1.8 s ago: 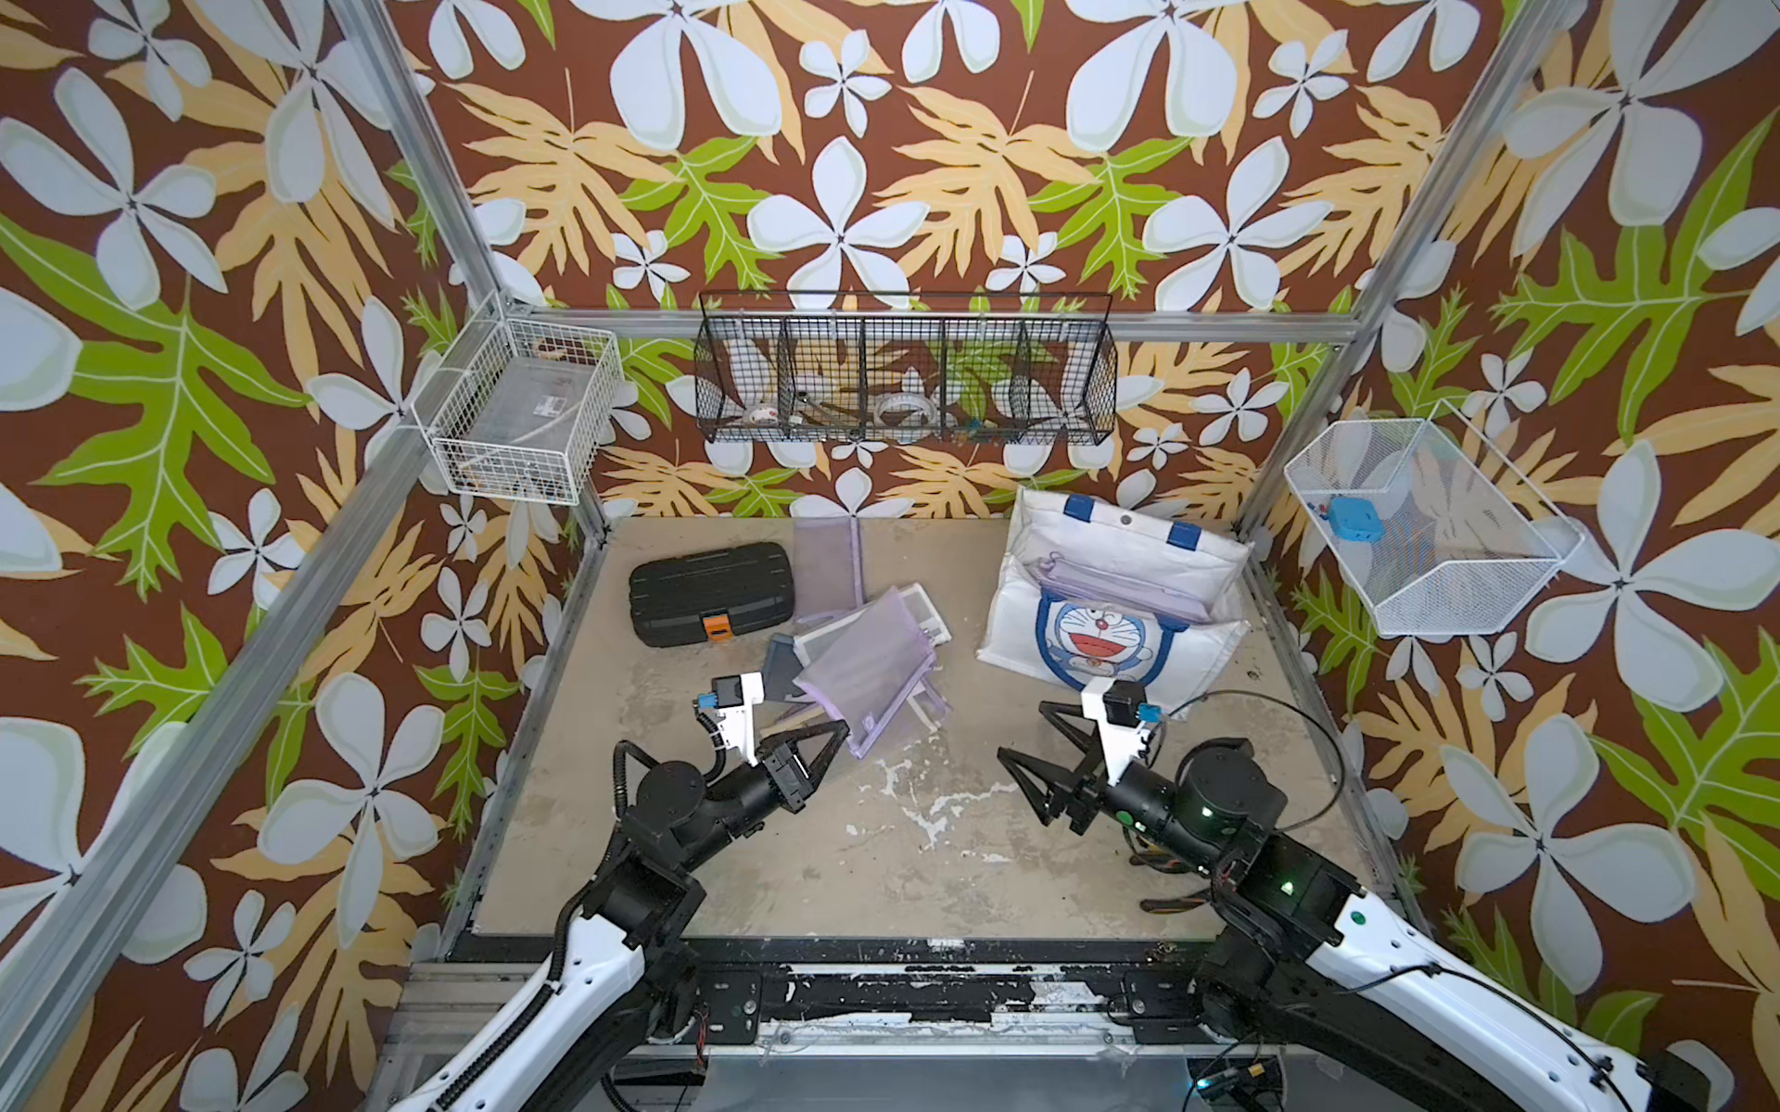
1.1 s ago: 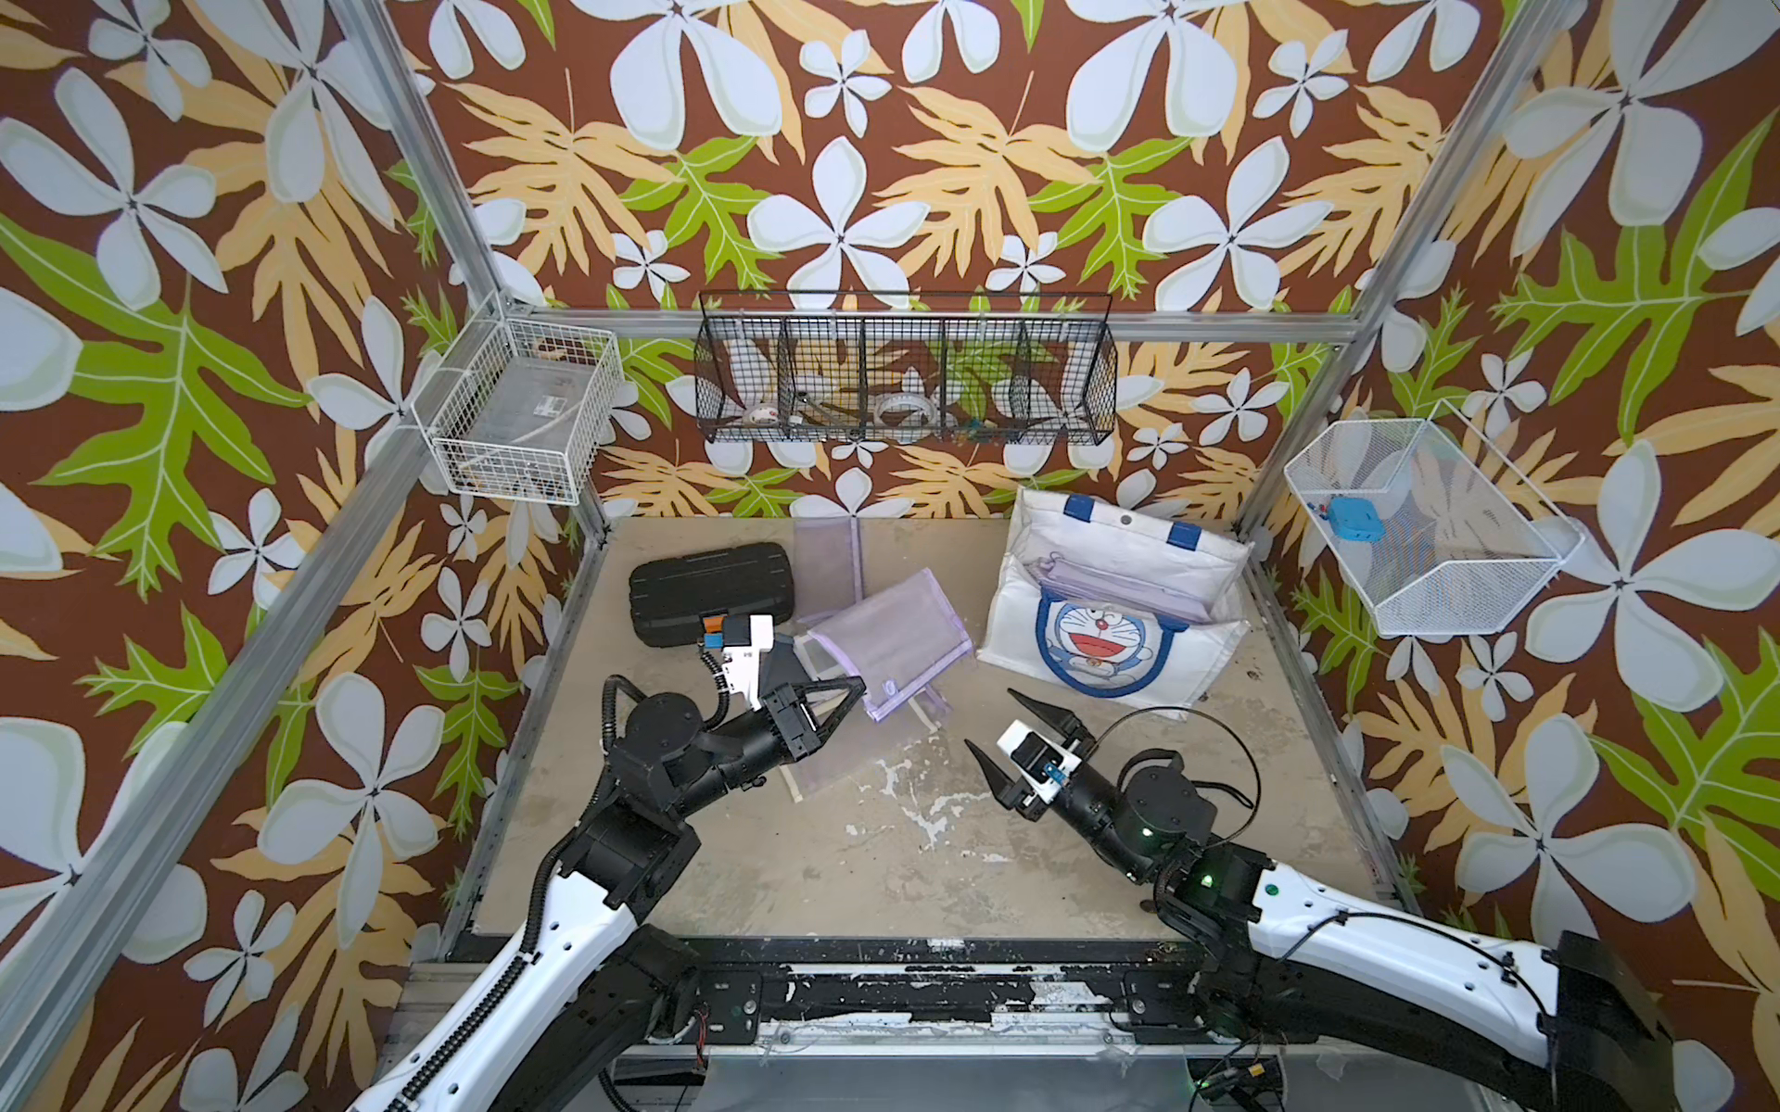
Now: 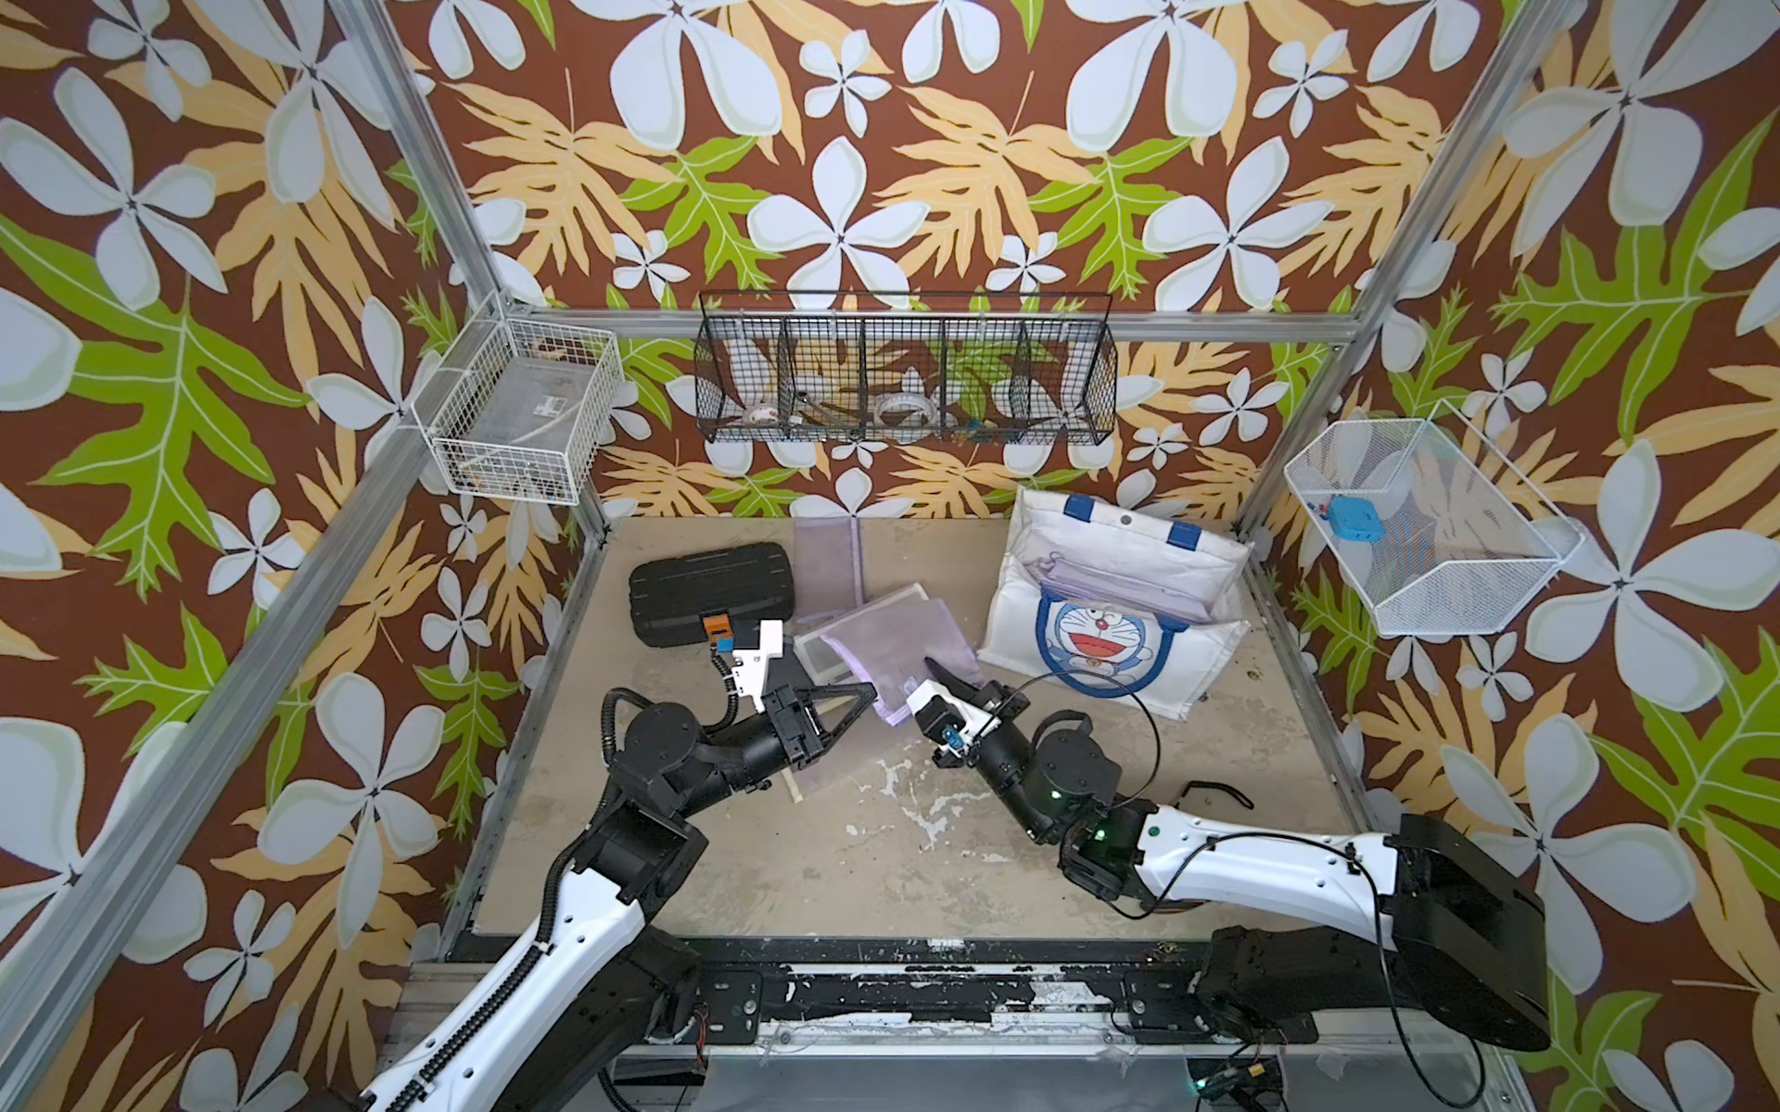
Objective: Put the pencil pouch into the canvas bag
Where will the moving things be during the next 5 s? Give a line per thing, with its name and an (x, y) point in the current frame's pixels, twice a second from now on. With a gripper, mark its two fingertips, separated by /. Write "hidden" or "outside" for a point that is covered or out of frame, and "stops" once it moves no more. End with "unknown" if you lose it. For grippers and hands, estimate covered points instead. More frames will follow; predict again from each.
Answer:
lavender mesh pouch: (907, 656) (946, 670) (1024, 592) (1065, 537) (1074, 556) (1088, 573) (1101, 578) stops
robot's left gripper: (873, 691)/(874, 690) (871, 700)/(879, 685) (845, 697)/(870, 693) (836, 701)/(871, 702) (825, 703)/(866, 705) (812, 706)/(859, 707) (778, 750)/(827, 733) (766, 797)/(803, 774) (790, 787)/(807, 773) (796, 767)/(798, 765) (790, 720)/(792, 718)
robot's right gripper: (924, 664)/(927, 661) (970, 686)/(972, 684) (1056, 613)/(1059, 612) (1101, 502)/(1103, 500) (1106, 553)/(1108, 551) (1102, 579)/(1132, 544) (1066, 569)/(1112, 532) (949, 738)/(994, 689) (942, 743)/(988, 697) (952, 752)/(998, 707) (942, 769)/(981, 702)

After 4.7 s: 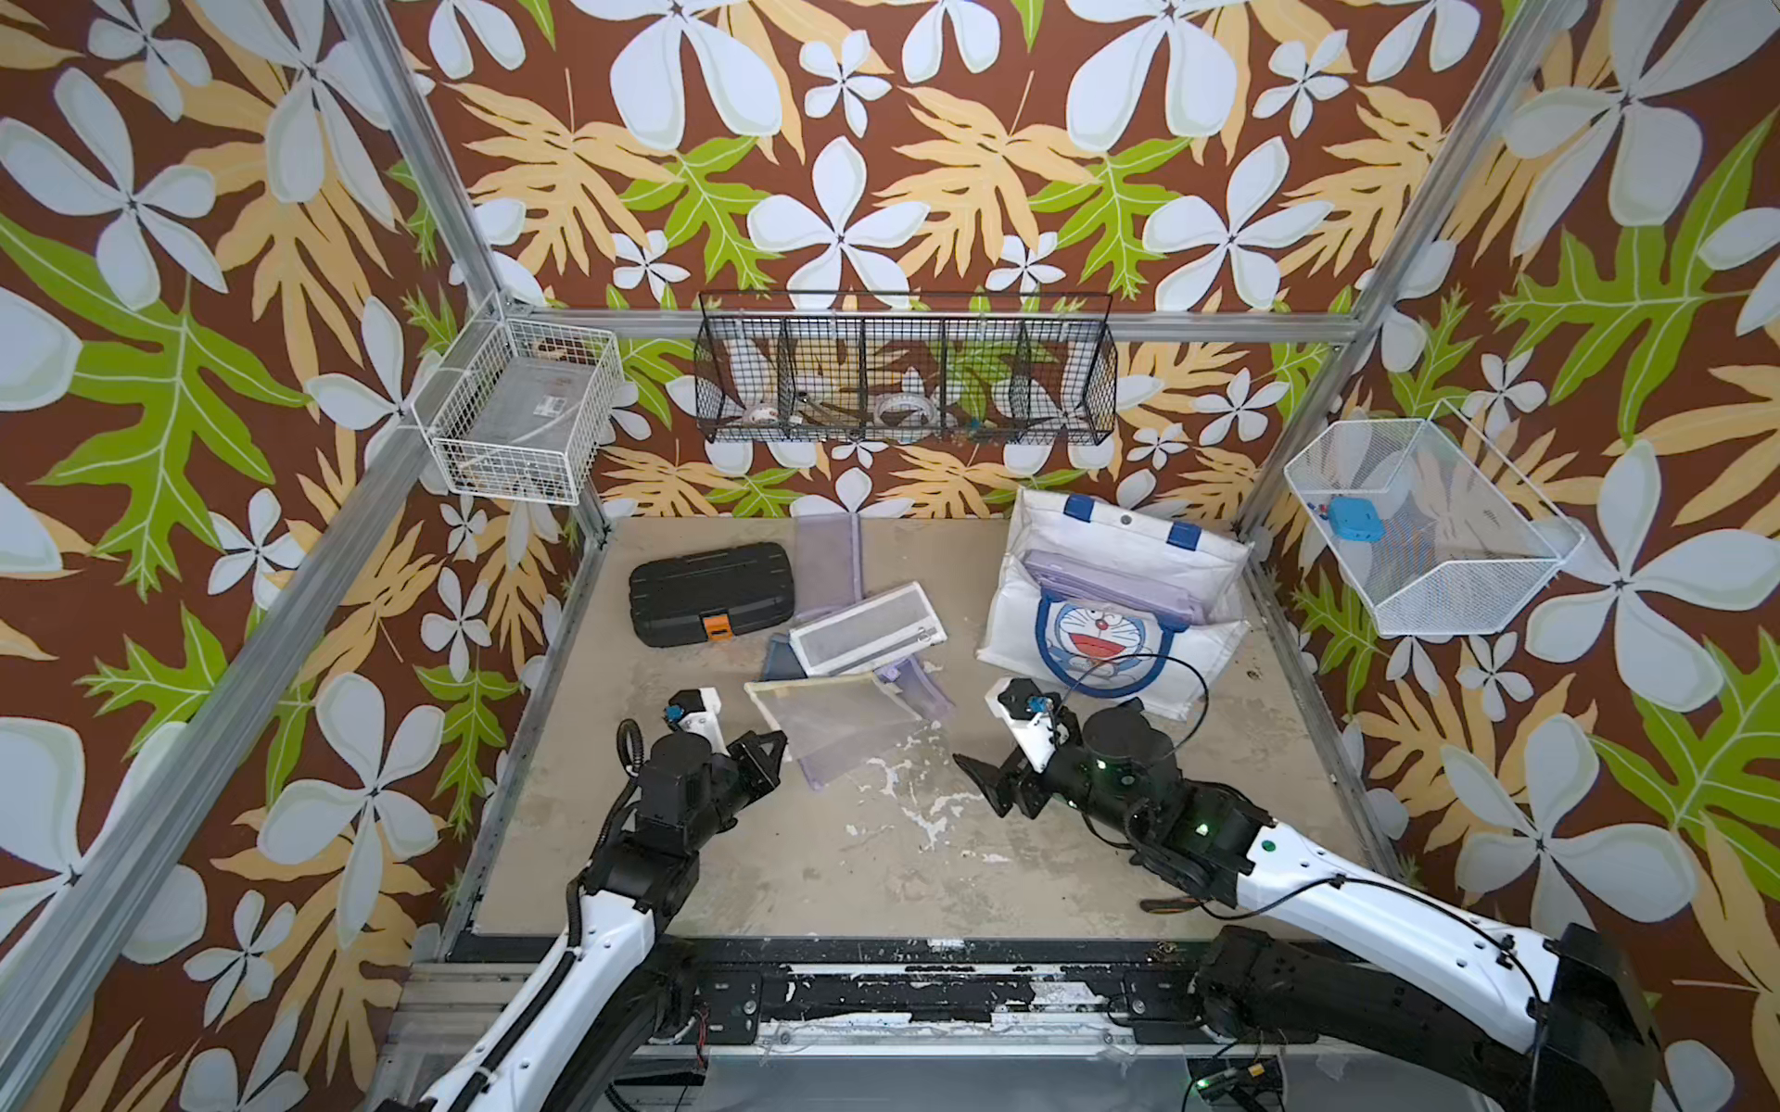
cream-trimmed mesh pouch: (832, 723) (847, 717) (862, 712) (868, 711) (912, 670) (1021, 486) (1051, 518) (1081, 549) (1104, 562) (1118, 570) (1118, 570)
robot's left gripper: (781, 738)/(783, 737) (803, 706)/(805, 705) (831, 721)/(832, 720) (835, 725)/(836, 723) (816, 716)/(848, 701) (802, 719)/(842, 709) (796, 703)/(840, 699) (794, 708)/(838, 705) (794, 718)/(839, 712) (768, 767)/(805, 745) (783, 788)/(811, 765)
robot's right gripper: (955, 758)/(999, 705) (923, 761)/(961, 694) (872, 755)/(901, 694) (884, 721)/(888, 714) (928, 702)/(930, 698) (1048, 503)/(1052, 500) (1104, 507)/(1107, 504) (1103, 550)/(1112, 539) (1093, 554)/(1130, 521) (978, 656)/(1026, 609) (935, 749)/(980, 701)

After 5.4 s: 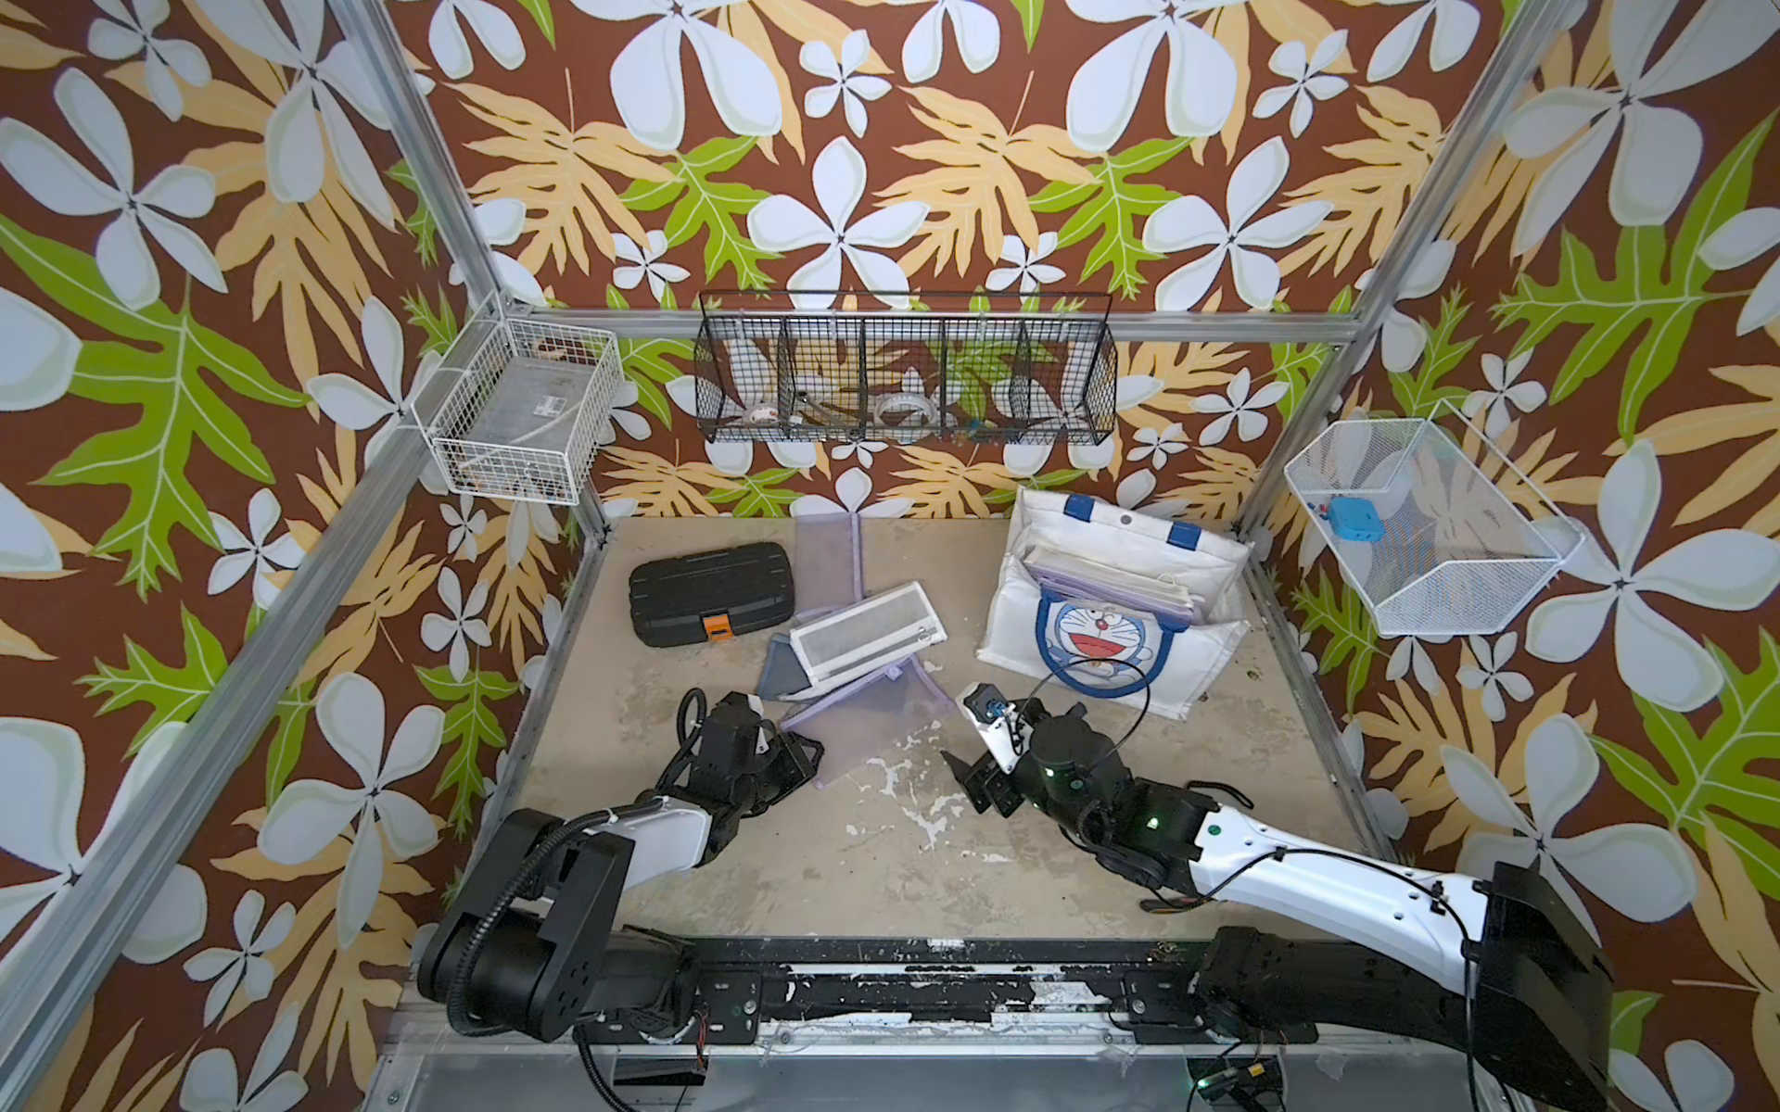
purple mesh pouch: (859, 714) (871, 709) (862, 714) (878, 708) (887, 706) (884, 717) (965, 687) (1068, 517) (1089, 538) (1093, 558) (1100, 567)
robot's left gripper: (800, 766)/(821, 750) (807, 750)/(809, 749) (804, 728)/(806, 727) (819, 712)/(820, 711) (825, 707)/(826, 706) (826, 712)/(827, 711) (819, 717)/(842, 696) (812, 715)/(840, 702) stops
robot's right gripper: (945, 753)/(993, 707) (958, 757)/(1007, 711) (960, 771)/(1005, 713) (905, 793)/(945, 722) (881, 762)/(920, 706) (892, 727)/(894, 725) (978, 680)/(980, 679) (1092, 512)/(1095, 510) (1128, 522)/(1131, 521) (1121, 541)/(1124, 539) (1117, 558)/(1160, 531)

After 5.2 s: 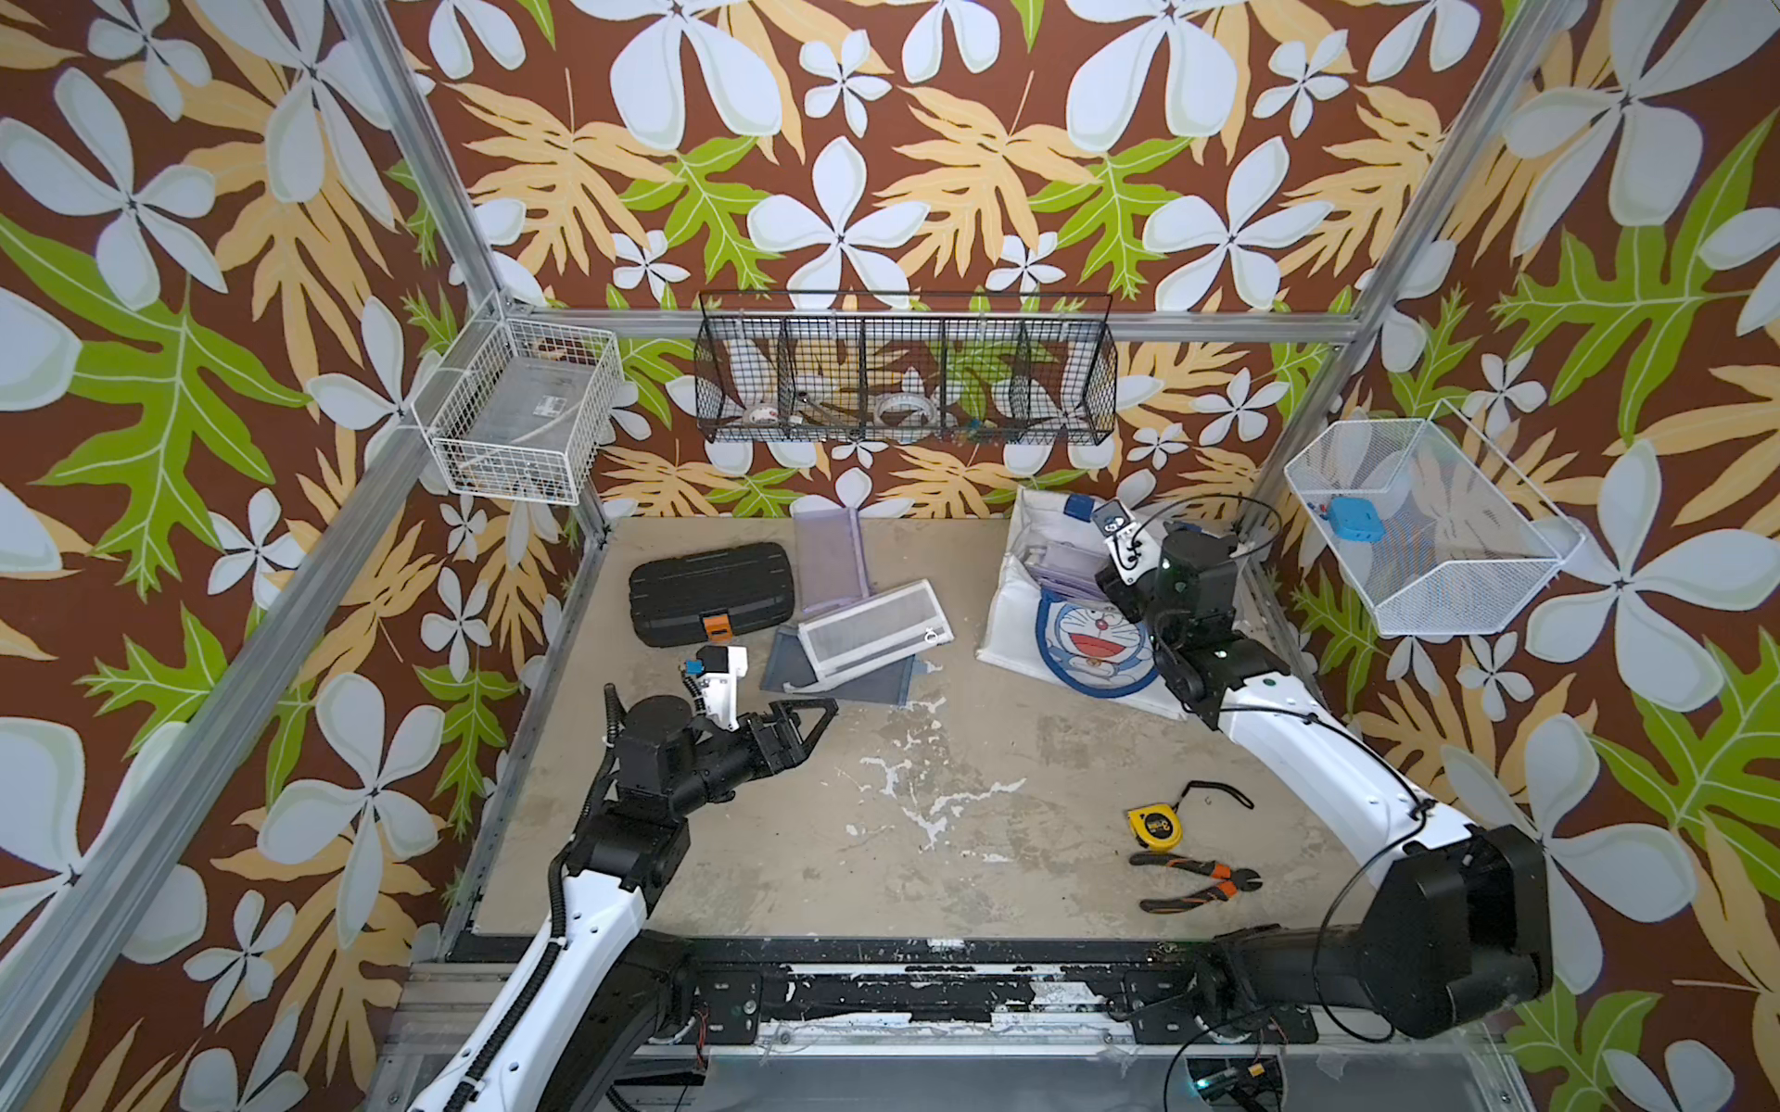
robot's left gripper: (799, 717)/(834, 705) (795, 720)/(830, 706) (799, 692)/(830, 677) (807, 657)/(837, 643) (832, 657)/(834, 656) (828, 654)/(830, 653) (798, 649)/(843, 637) (831, 647)/(834, 646) (821, 634)/(824, 634) (828, 656)/(830, 656) (851, 682)/(852, 682)
robot's right gripper: (1116, 554)/(1167, 526) (1110, 536)/(1146, 520) (1022, 631)/(1081, 593) (1012, 698)/(1072, 653) (1041, 696)/(1108, 651) (1031, 687)/(1098, 639) (1016, 709)/(1081, 658) (1024, 709)/(1090, 658) (1021, 715)/(1087, 663) (1000, 722)/(1059, 657) (937, 745)/(984, 674)

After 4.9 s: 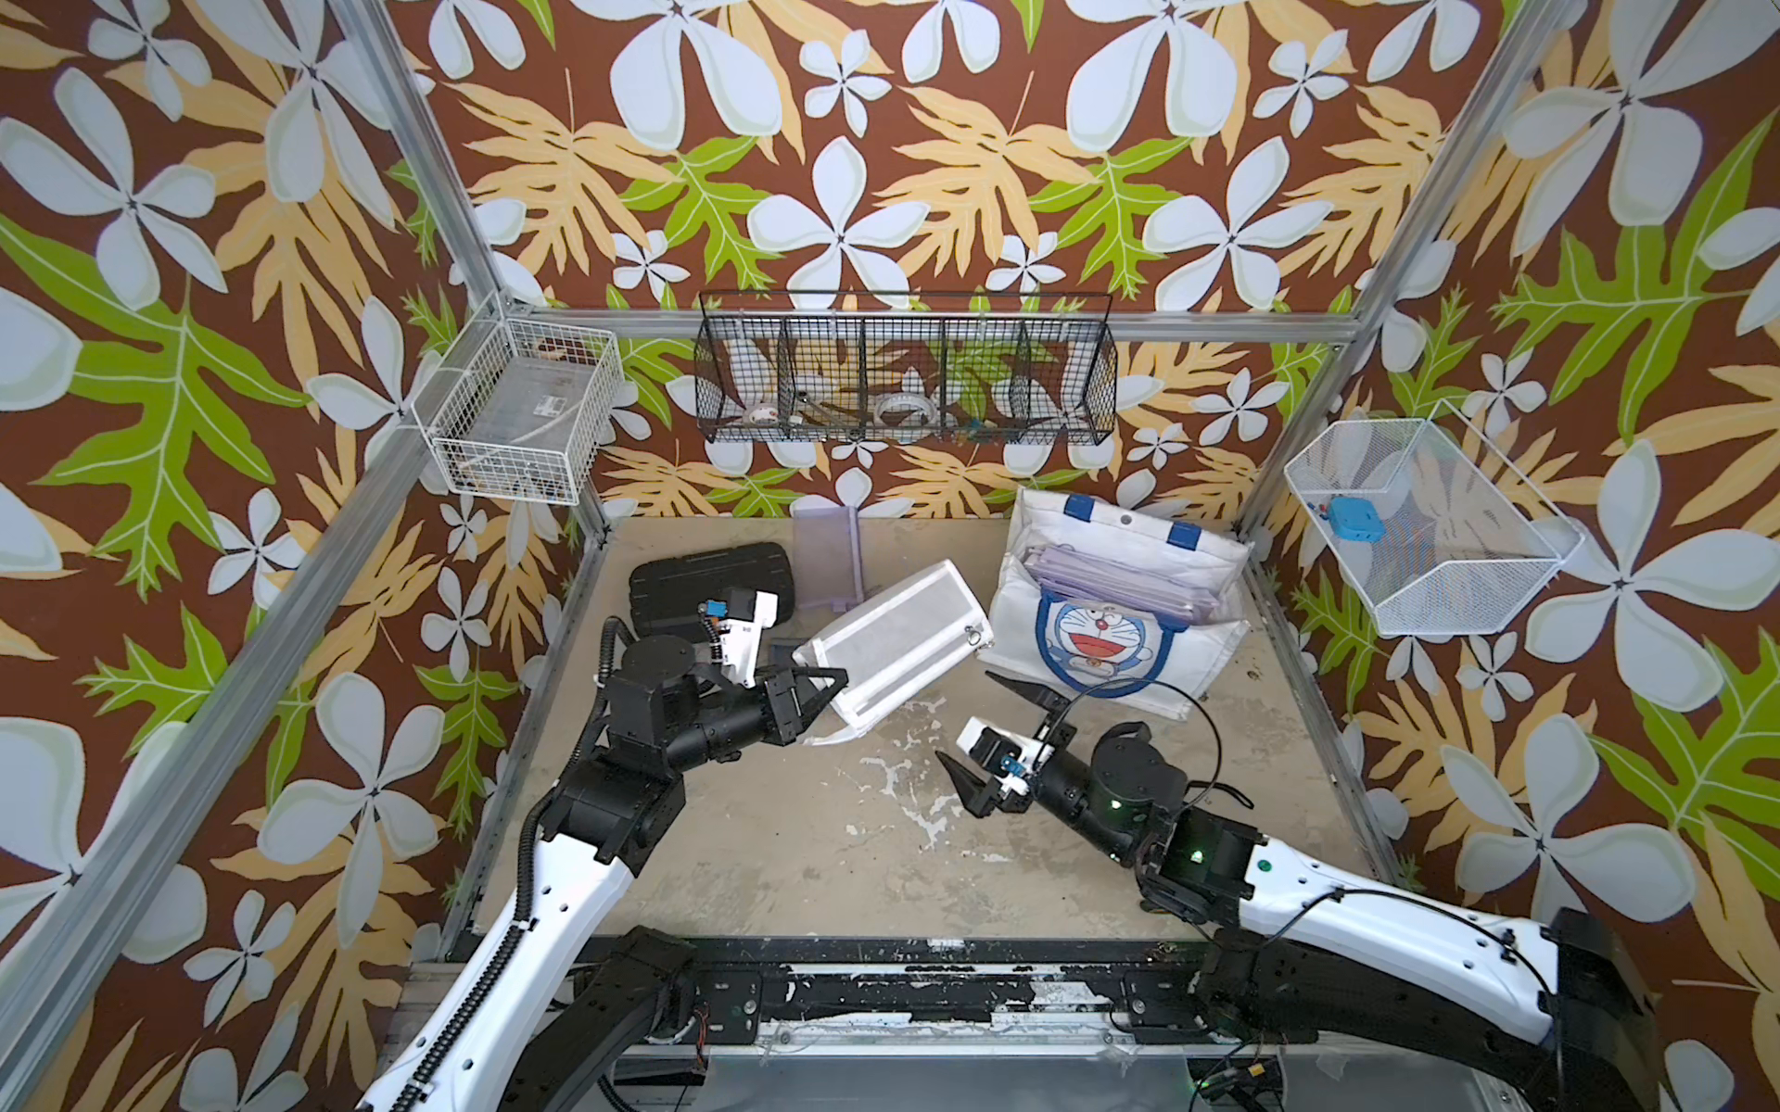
white mesh pouch: (893, 645) (923, 662) (927, 670) (971, 650) (1051, 538) (1088, 516) (1098, 528) (1103, 542) (1109, 556) stops
robot's left gripper: (844, 676)/(846, 676) (858, 693)/(860, 692) (859, 703)/(860, 703) (842, 691)/(861, 686) (817, 687)/(852, 690) stops
robot's right gripper: (940, 749)/(988, 674) (927, 701)/(971, 648) (939, 682)/(949, 670) (976, 669)/(977, 668) (1056, 572)/(1058, 570) (1108, 515)/(1110, 513) (1138, 573)/(1140, 571) (1145, 570)/(1150, 565) (1122, 580)/(1159, 546) (1085, 558)/(1109, 540) (1083, 586)/(1104, 571)

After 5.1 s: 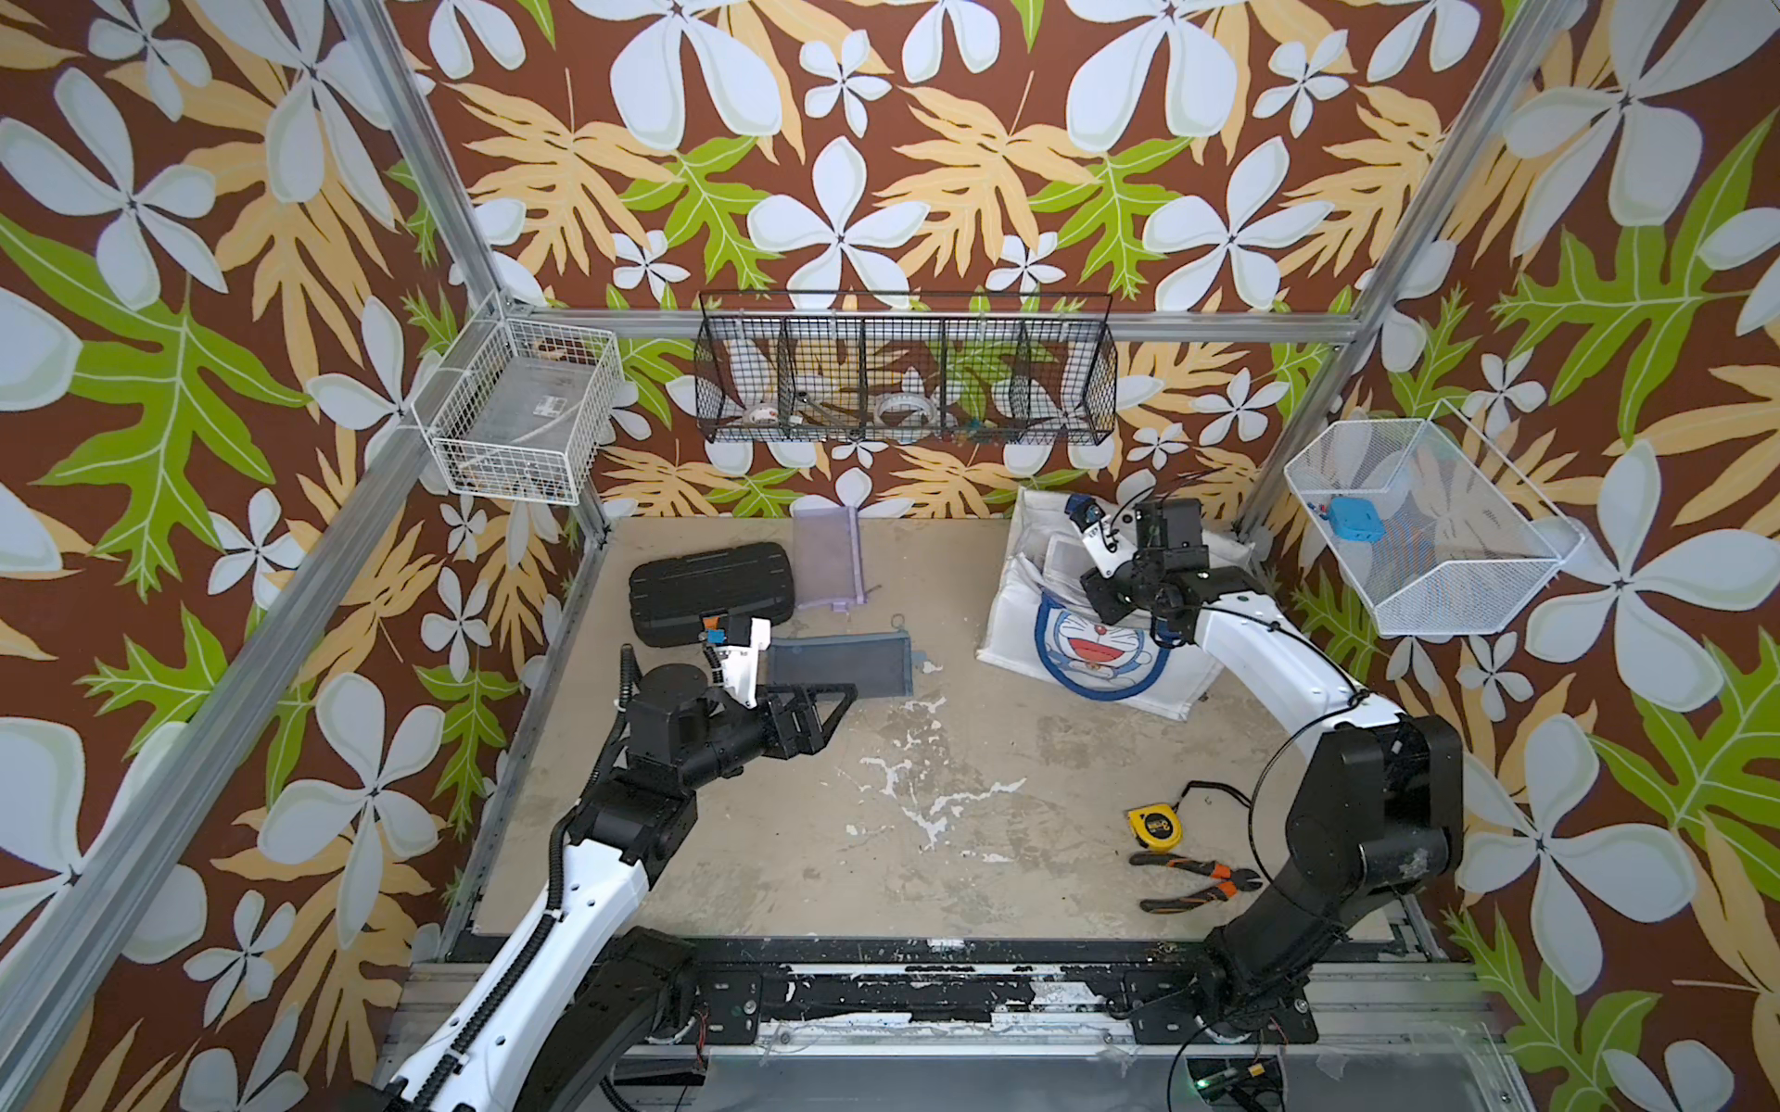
blue-gray mesh pouch: (840, 664) (840, 664) (840, 664) (843, 667) (855, 679) (860, 690) (885, 696) (897, 698) (907, 692) (1022, 569) (1107, 478)
robot's left gripper: (808, 690)/(854, 691) (777, 691)/(830, 673) (755, 691)/(802, 668) (766, 677)/(794, 667) (790, 687)/(793, 686) (811, 661)/(813, 660) (817, 659)/(819, 657) (823, 677)/(824, 676) (812, 683)/(828, 658) (805, 691)/(840, 667) (819, 691)/(856, 677)
robot's right gripper: (1084, 584)/(1106, 569) (1042, 561)/(1101, 521) (965, 719)/(1026, 660) (970, 745)/(1029, 687) (982, 745)/(1043, 687) (931, 791)/(981, 716) (869, 800)/(924, 734) (866, 735)/(905, 700) (919, 694)/(921, 692) (1031, 594)/(1033, 592) (1125, 501)/(1127, 499)

